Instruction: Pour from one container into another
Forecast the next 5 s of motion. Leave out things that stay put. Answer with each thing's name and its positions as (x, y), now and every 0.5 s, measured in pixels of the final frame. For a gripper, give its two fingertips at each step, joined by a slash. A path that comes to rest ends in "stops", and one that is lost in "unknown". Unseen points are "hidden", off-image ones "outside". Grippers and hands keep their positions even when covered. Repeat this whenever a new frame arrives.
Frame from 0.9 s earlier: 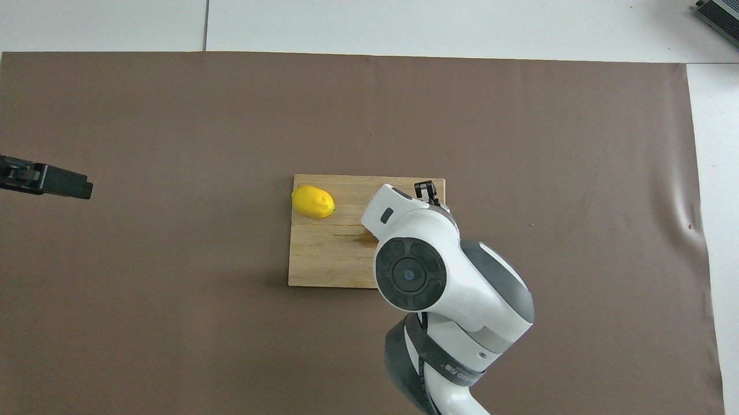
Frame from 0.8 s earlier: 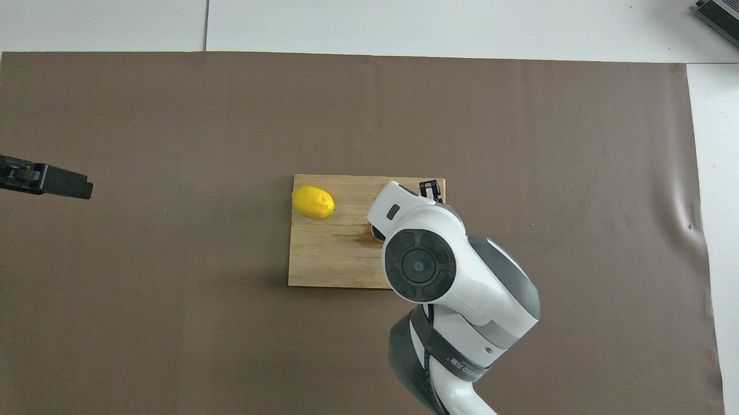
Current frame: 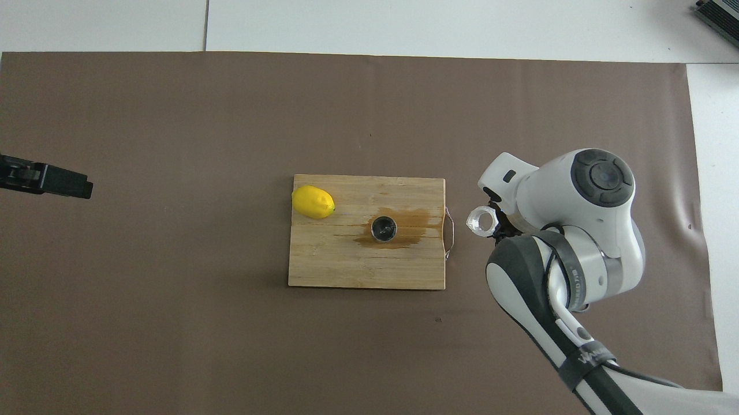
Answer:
small clear glass cup: (482, 220) (515, 225) (545, 229) (555, 233) stops
robot's right gripper: (486, 210)/(489, 232) (521, 212)/(524, 233) (541, 218)/(544, 239) (549, 223)/(552, 243) (550, 226)/(553, 246) (549, 222)/(556, 249) (563, 213)/(572, 252) (601, 191)/(600, 235) (586, 189)/(573, 231) (579, 191)/(548, 224) (600, 188)/(555, 206)

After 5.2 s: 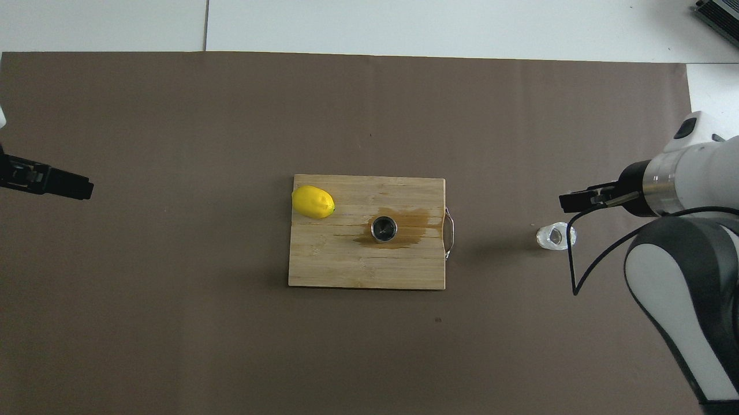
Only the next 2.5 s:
robot's left gripper: (78, 188)/(10, 174) (74, 184)/(5, 170) (68, 183)/outside (68, 183)/outside (66, 181)/outside (62, 179)/outside
robot's right gripper: (610, 189)/(562, 200) (655, 191)/(595, 187) (658, 194)/(597, 185) (659, 199)/(597, 190) (668, 200)/(606, 190) (679, 208)/(617, 196)

